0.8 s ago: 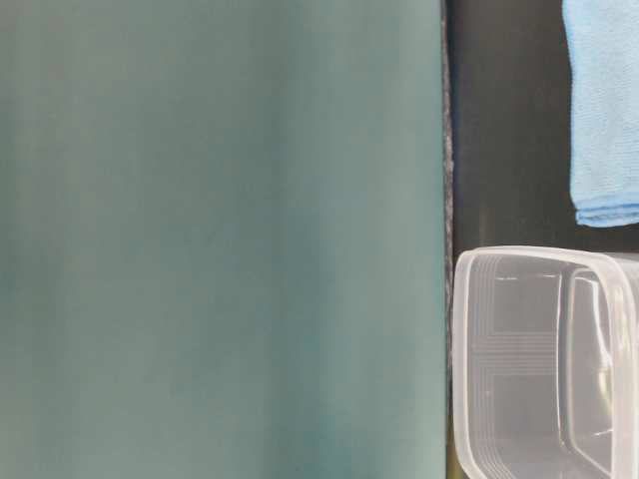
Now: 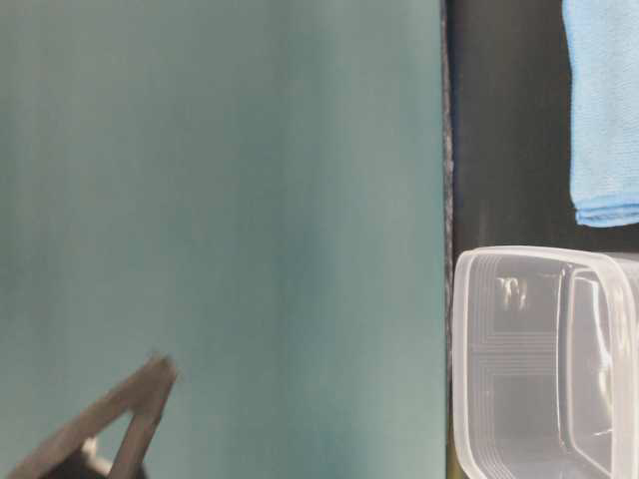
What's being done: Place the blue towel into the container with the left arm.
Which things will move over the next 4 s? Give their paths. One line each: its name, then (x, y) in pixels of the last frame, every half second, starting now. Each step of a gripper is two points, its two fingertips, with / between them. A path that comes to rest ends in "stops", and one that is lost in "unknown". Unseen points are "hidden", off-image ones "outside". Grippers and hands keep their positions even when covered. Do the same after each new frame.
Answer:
blue folded towel: (606, 108) (606, 108) (606, 108) (592, 105) (559, 100) (525, 94) (432, 214) (369, 344) (388, 363)
black robot gripper: (171, 363)/(160, 356) (336, 246)/(328, 234) (500, 128)/(496, 112) (579, 56)/(576, 38) (535, 49)/(532, 31) (491, 42)/(489, 24) (396, 188)/(393, 172) (334, 354)/(331, 339) (354, 389)/(351, 371)

